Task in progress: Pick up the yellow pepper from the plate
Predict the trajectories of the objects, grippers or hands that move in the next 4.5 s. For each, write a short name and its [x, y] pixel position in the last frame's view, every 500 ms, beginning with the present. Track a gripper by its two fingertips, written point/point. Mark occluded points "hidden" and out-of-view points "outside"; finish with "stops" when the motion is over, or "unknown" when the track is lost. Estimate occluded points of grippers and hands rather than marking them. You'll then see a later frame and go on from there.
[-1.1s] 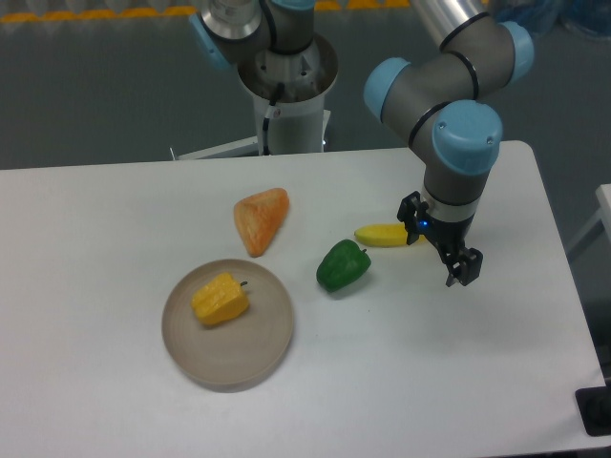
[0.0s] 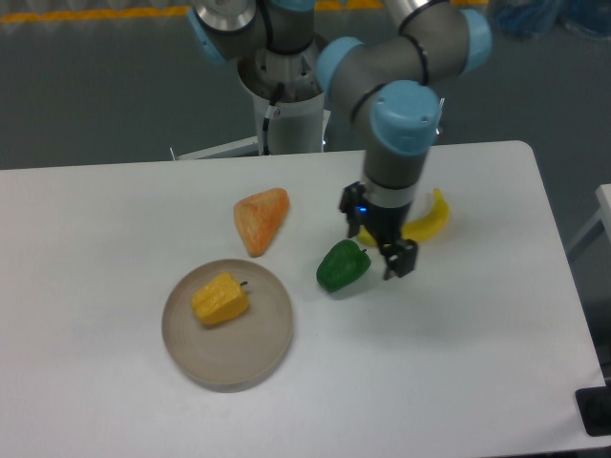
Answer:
yellow bell pepper: [220, 300] [220, 300] [220, 300] [220, 300] [219, 300] [220, 300] [273, 288] [369, 268] [404, 275] [412, 282]
gripper: [389, 273]/[355, 235] [303, 289]/[271, 250] [242, 304]/[213, 265] [227, 307]/[199, 269] [231, 316]/[204, 279] [219, 302]/[217, 299] [257, 288]/[254, 285] [372, 270]/[367, 268] [412, 275]/[408, 272] [418, 285]/[415, 282]

